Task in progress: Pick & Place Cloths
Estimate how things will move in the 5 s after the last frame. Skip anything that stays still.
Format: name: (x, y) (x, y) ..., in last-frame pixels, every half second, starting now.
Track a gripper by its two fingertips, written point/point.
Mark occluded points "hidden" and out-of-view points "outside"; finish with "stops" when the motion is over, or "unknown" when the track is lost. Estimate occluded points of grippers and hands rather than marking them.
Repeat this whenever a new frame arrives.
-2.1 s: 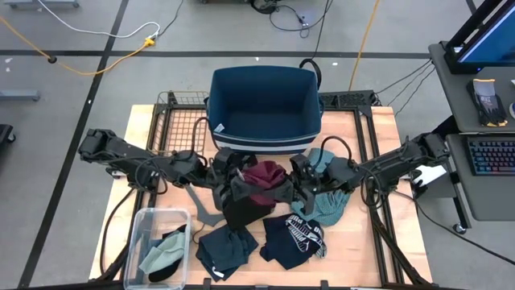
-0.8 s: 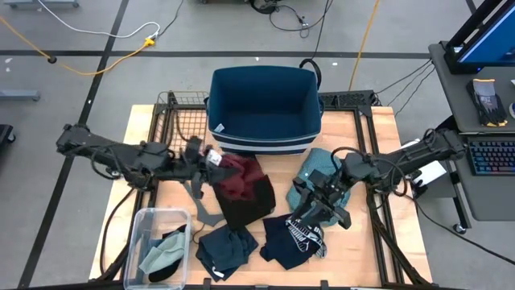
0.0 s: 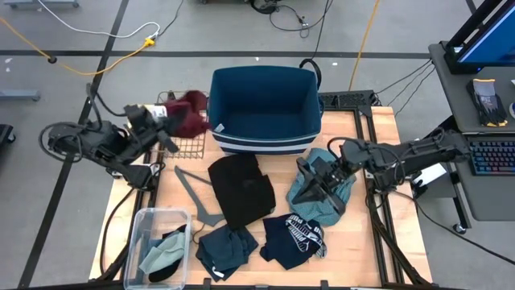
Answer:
maroon cloth: (188, 114) (163, 92) (174, 90) (173, 105) (179, 121) (182, 123) (188, 125) stops
robot's left gripper: (185, 105)/(185, 105) (163, 88)/(163, 88) (171, 84)/(171, 84) (170, 94)/(170, 94) (177, 103)/(177, 103) (181, 105)/(182, 105) (178, 106)/(187, 105) (183, 107)/(191, 106) (195, 127)/(198, 131) (213, 149)/(213, 154) (229, 179)/(229, 180)
robot's right gripper: (293, 203)/(293, 203) (286, 181)/(286, 181) (285, 177)/(285, 177) (284, 175)/(284, 175) (284, 175)/(284, 175) (283, 173)/(283, 173) (283, 173)/(283, 173) (283, 174)/(283, 174) (288, 185)/(288, 185) (298, 216)/(298, 216) (303, 233)/(302, 233)

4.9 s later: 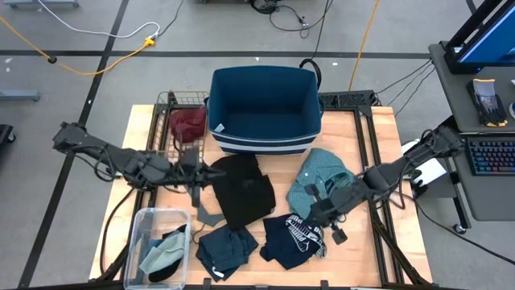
navy cloth with white print: (292, 240) (292, 240) (292, 240) (292, 240) (292, 240) (291, 240) (288, 238) (279, 230) (270, 221) (261, 214) (257, 212)
robot's left gripper: (227, 173)/(227, 174) (232, 190)/(232, 191) (232, 190)/(232, 191) (232, 190)/(232, 191) (232, 190)/(232, 191) (232, 190)/(232, 191) (232, 190)/(232, 191) (232, 190)/(232, 191) (239, 186)/(239, 189) (256, 186)/(254, 196) (260, 192)/(258, 203)
robot's right gripper: (302, 228)/(302, 228) (311, 250)/(308, 245) (312, 247)/(305, 233) (310, 247)/(303, 231) (308, 245)/(301, 229) (304, 243)/(299, 231) (301, 236)/(300, 235) (291, 229)/(291, 228) (282, 216)/(281, 215) (270, 209)/(269, 207) (261, 201)/(260, 200)

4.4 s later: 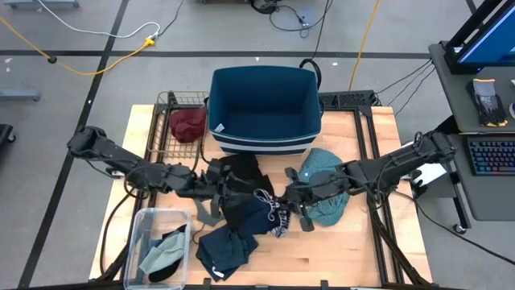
navy cloth with white print: (262, 214) (258, 213) (253, 211) (249, 210) (249, 210) (246, 214) (241, 219) (225, 198) (204, 160) (178, 114) (168, 108)
robot's left gripper: (254, 186)/(252, 196) (260, 192)/(258, 203) (260, 195)/(258, 206) (259, 198)/(256, 209) (257, 204)/(256, 211) (256, 209)/(256, 211) (251, 215)/(251, 217) (231, 184)/(231, 186) (206, 147)/(206, 148) (172, 103)/(174, 104) (165, 95)/(168, 96)
robot's right gripper: (273, 210)/(272, 209) (261, 205)/(261, 204) (258, 194)/(258, 192) (257, 184)/(257, 182) (256, 183)/(256, 182) (257, 194)/(257, 188) (285, 210)/(283, 197) (306, 207)/(306, 206) (316, 200)/(316, 200) (313, 187)/(313, 187) (311, 180)/(311, 180)

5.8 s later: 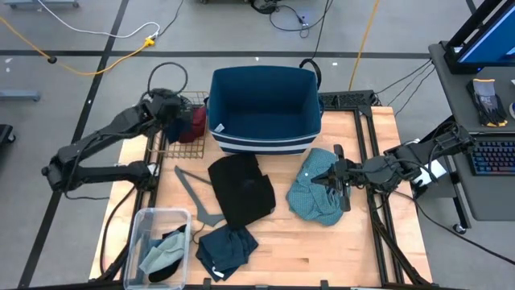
navy cloth with white print: (177, 122) (181, 126) (183, 127) (188, 128) stops
robot's left gripper: (175, 102)/(178, 102) (182, 108)/(184, 108) (182, 111)/(185, 110) (181, 111)/(192, 109) (188, 112)/(199, 109) (191, 114)/(192, 114) (203, 125)/(203, 125) (225, 164)/(225, 164) (240, 195)/(240, 195) (245, 226)/(245, 226) (242, 253)/(242, 253)

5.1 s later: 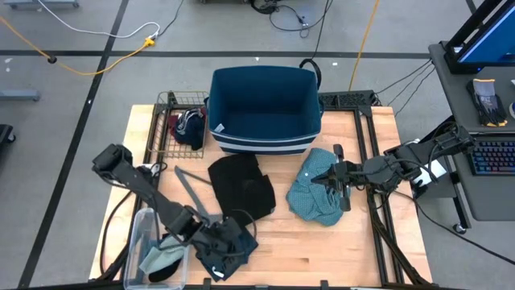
dark slate-blue cloth: (225, 251) (225, 251) (225, 251) (225, 251) (225, 251) (225, 251) (225, 251) (225, 251) (226, 253) (231, 253) (237, 254)
robot's left gripper: (242, 255)/(242, 255) (234, 253)/(234, 253) (232, 252)/(232, 252) (231, 253)/(238, 260) (231, 249)/(243, 259) (232, 242)/(246, 250) (231, 243)/(246, 249) (229, 245)/(244, 250) (234, 246)/(238, 247) (237, 248)/(237, 248) (240, 254)/(241, 254)

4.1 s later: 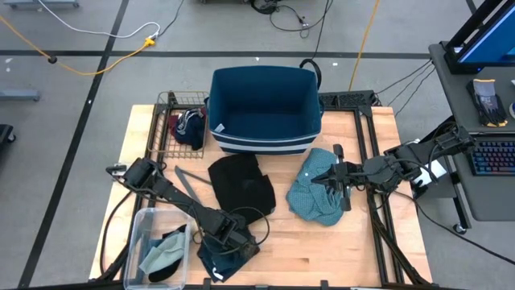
dark slate-blue cloth: (226, 253) (232, 254) (238, 254) (246, 249) (259, 231) (261, 231) (255, 213) (243, 163) (210, 124) (177, 85) (161, 64)
robot's left gripper: (236, 246)/(237, 247) (237, 248)/(238, 248) (241, 255)/(241, 255) (248, 242)/(248, 242) (257, 230)/(257, 230) (254, 237)/(254, 237) (255, 227)/(255, 227) (237, 155)/(237, 155) (187, 88)/(187, 88) (157, 60)/(157, 60) (155, 57)/(155, 57)

